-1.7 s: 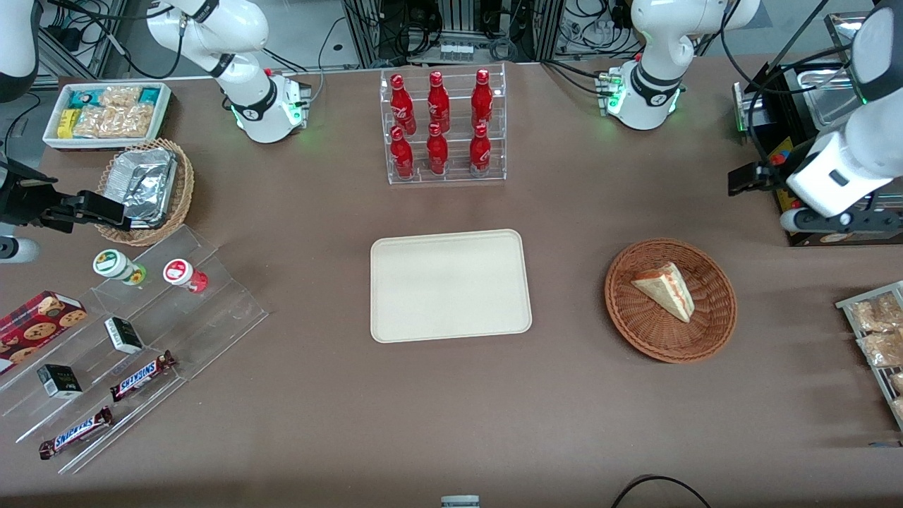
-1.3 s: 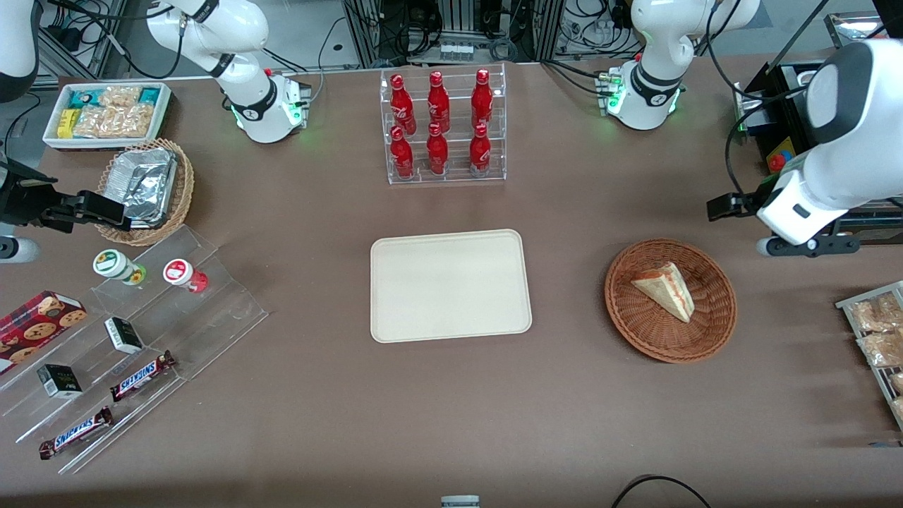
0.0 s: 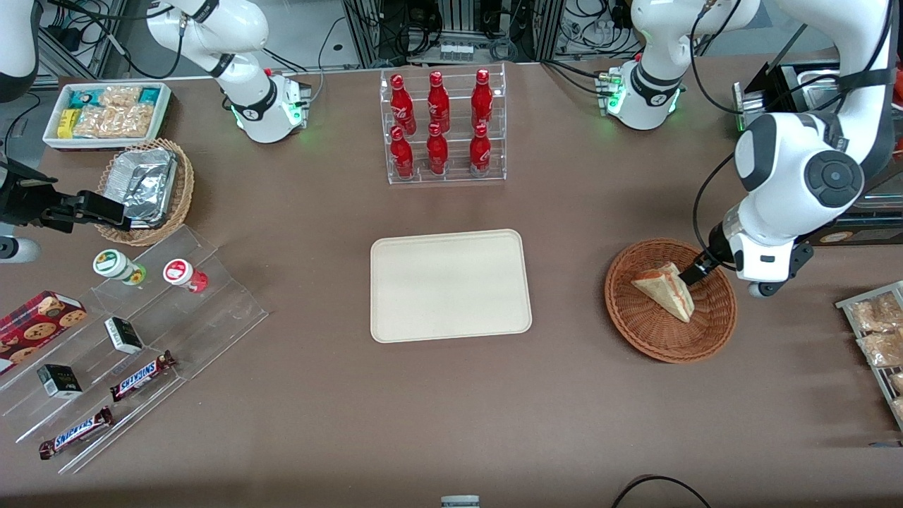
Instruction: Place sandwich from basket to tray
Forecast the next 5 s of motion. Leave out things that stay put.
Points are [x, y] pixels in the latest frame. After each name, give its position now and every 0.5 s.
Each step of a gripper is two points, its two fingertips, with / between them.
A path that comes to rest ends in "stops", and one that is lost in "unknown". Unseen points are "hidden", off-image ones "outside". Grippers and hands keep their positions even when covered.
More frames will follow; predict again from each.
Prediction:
triangular sandwich: [666, 291] [666, 291] [666, 291] [666, 291] [666, 291] [663, 292] [650, 292] [605, 290] [543, 288] [492, 289] [459, 288]
gripper: [684, 278]/[712, 250] [676, 287]/[699, 258] [666, 295]/[687, 266] [657, 297]/[677, 268] [654, 293]/[671, 269] [658, 286]/[664, 277] [654, 278]/[659, 274] [604, 271]/[610, 269] [542, 262]/[549, 262] [488, 269]/[494, 268] [455, 269]/[461, 269]

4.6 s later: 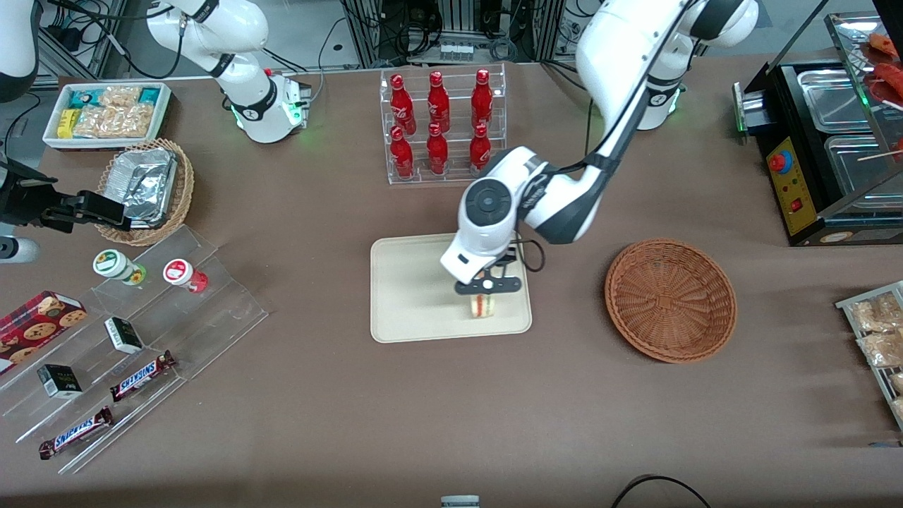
triangular sandwich: [481, 289] [454, 288] stops
gripper: [479, 268]/[485, 268] [453, 270]/[459, 269] [451, 271]/[458, 270] [451, 271]/[457, 270] [436, 273]/[466, 268] [433, 268]/[474, 260] [482, 268]/[528, 262] [559, 267]/[607, 269] [632, 256]/[682, 263] [674, 242]/[725, 248] [690, 222]/[742, 226]

